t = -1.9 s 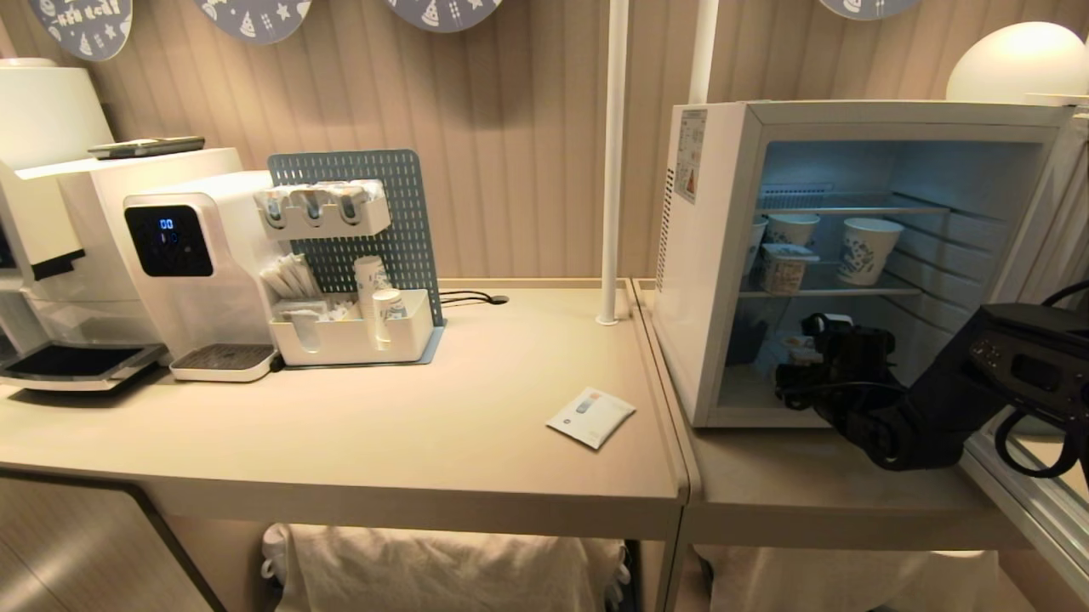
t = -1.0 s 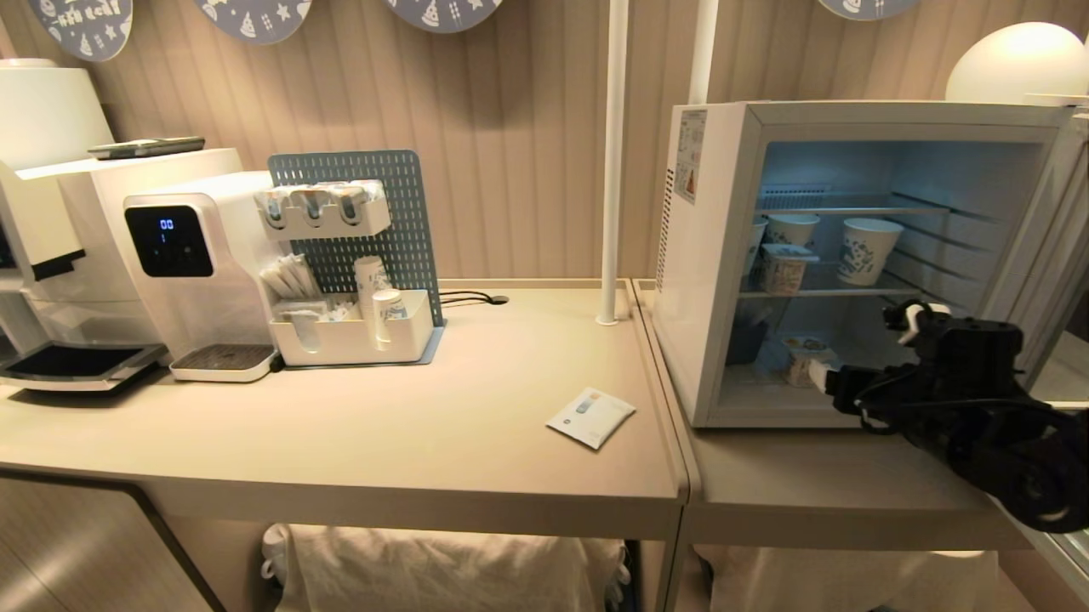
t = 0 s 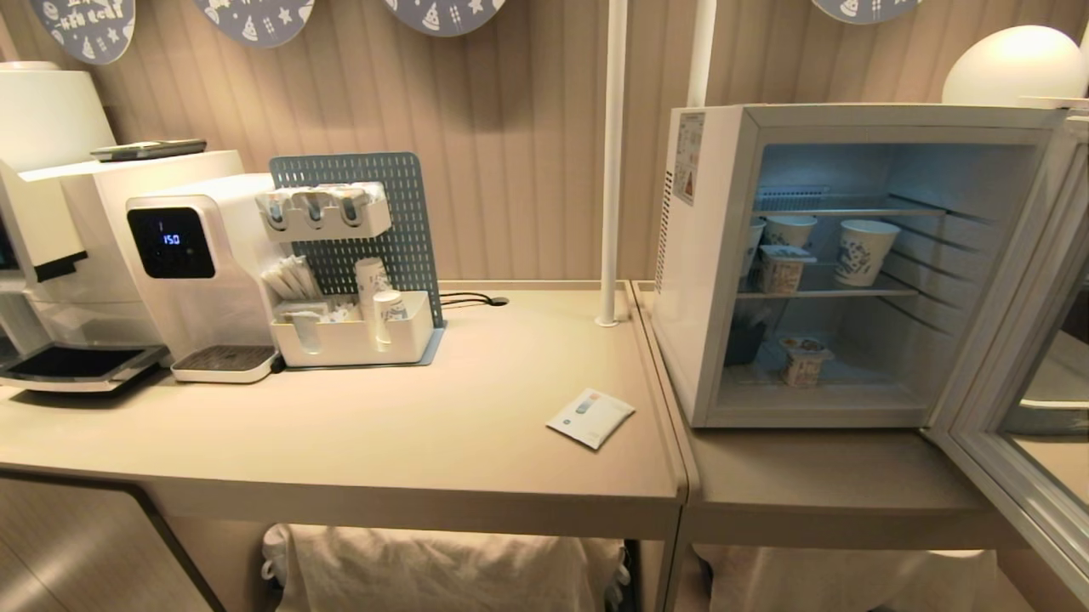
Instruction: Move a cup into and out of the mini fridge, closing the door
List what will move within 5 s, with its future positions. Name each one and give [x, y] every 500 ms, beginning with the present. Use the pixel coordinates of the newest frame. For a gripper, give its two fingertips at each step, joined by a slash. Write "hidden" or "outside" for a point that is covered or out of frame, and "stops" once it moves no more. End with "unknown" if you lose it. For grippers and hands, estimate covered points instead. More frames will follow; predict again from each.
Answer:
mini fridge glass door: [1045, 354] [1045, 354] [1045, 353] [1041, 350] [1012, 325] [988, 318] [953, 321] [902, 325] [842, 325] [824, 323] [824, 323]
robot's right gripper: outside outside outside outside outside outside outside outside outside outside [972, 430]/[974, 431]

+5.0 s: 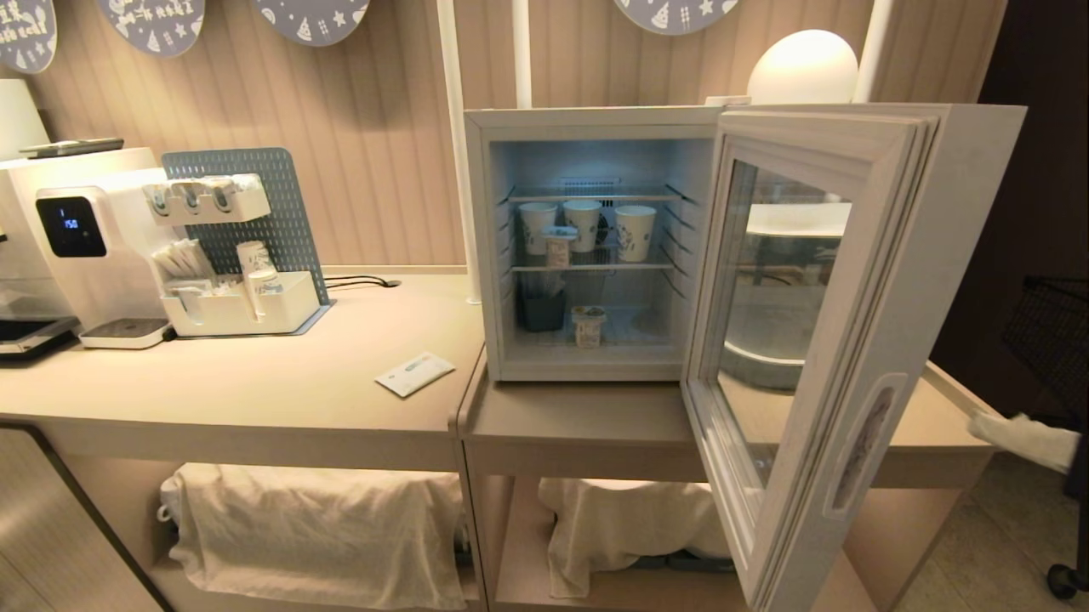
mini fridge glass door: [824, 323] [768, 326] [645, 306] [611, 285] [602, 269] [602, 258] stops
robot's right gripper: [972, 430]/[974, 431] [777, 407]/[778, 408] [672, 348]/[674, 349] [622, 289]/[624, 289] [562, 294]/[564, 294] [559, 287]/[561, 287] [578, 293]/[580, 292] [609, 275]/[611, 274] [830, 161]/[834, 161] outside outside

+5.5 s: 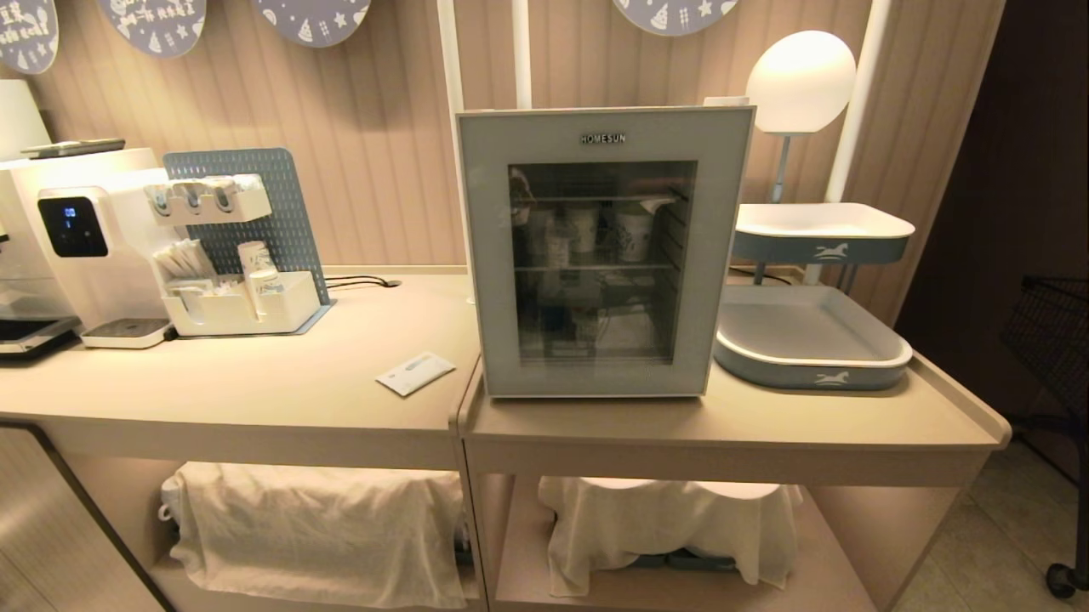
mini fridge glass door: [604, 255] [604, 258] [607, 265] [607, 265] [614, 272] [614, 272] [619, 280] stops
robot's left gripper: outside outside outside outside outside outside outside outside outside outside [324, 304]/[361, 264]

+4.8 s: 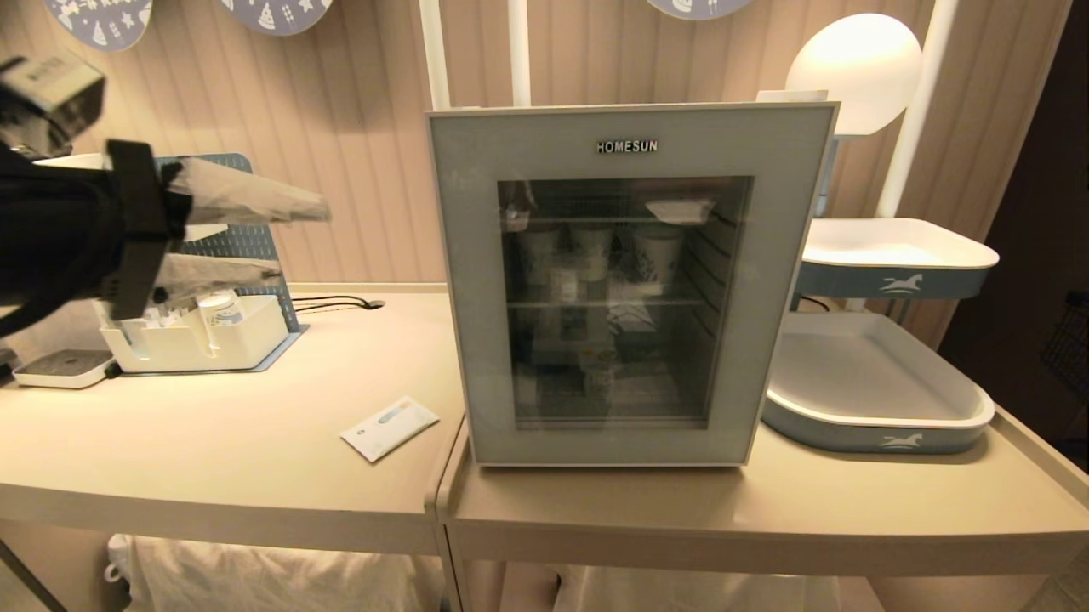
mini fridge glass door: [623, 286] [623, 286] [623, 286] [623, 286] [625, 288] [625, 298] [623, 311] [631, 322] [643, 333] [654, 343] [874, 373]
robot's left gripper: [268, 268]/[319, 207] [357, 323]/[389, 316] [430, 305]/[458, 320] [458, 310]/[481, 313] [472, 327]/[495, 329] [468, 341]/[490, 343] [439, 378]/[456, 390] [396, 378]/[415, 371] [446, 395]/[447, 395] [549, 454]/[550, 455] [595, 536]/[597, 538]

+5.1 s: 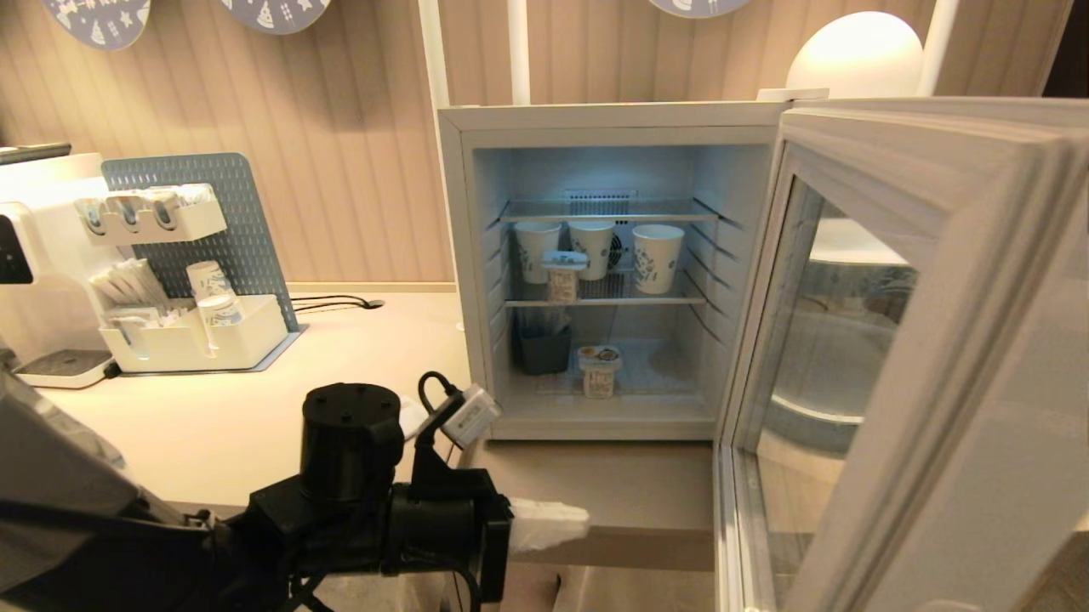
mini fridge glass door: [910, 377] [955, 371] [958, 371] [958, 371] [958, 371] [958, 371] [909, 349] [898, 337] [927, 332] [963, 325] [995, 320]
robot's left gripper: [580, 519]/[582, 522] [403, 380]/[404, 380] outside outside outside outside stops

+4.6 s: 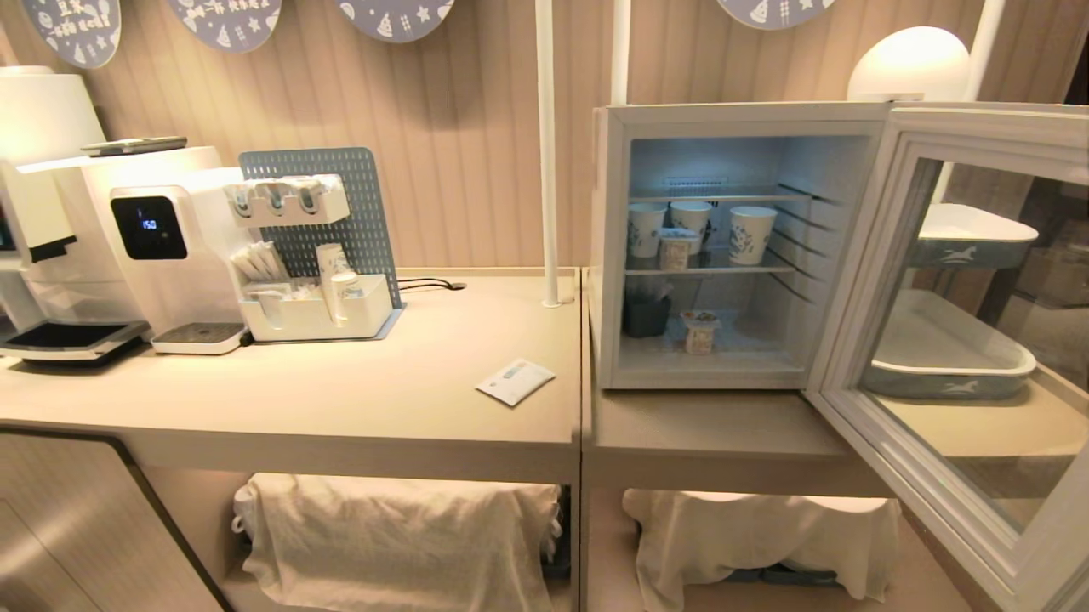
mini fridge glass door: [970, 323] [1000, 319] [1014, 318] stops

